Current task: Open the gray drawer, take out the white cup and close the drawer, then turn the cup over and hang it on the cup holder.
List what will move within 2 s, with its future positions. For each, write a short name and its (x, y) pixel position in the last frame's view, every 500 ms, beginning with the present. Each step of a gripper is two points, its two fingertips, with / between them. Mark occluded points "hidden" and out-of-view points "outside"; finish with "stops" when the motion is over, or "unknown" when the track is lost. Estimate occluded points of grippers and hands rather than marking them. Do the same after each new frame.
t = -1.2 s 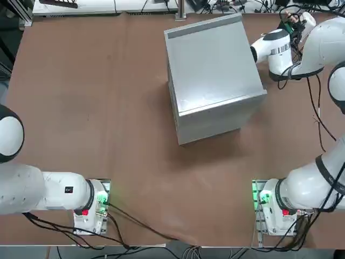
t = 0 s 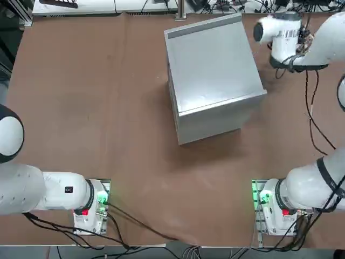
right gripper: (288, 36)/(298, 45) (287, 30)/(303, 39) (298, 28)/(315, 31) (317, 33)/(335, 24) (302, 21)/(322, 19)

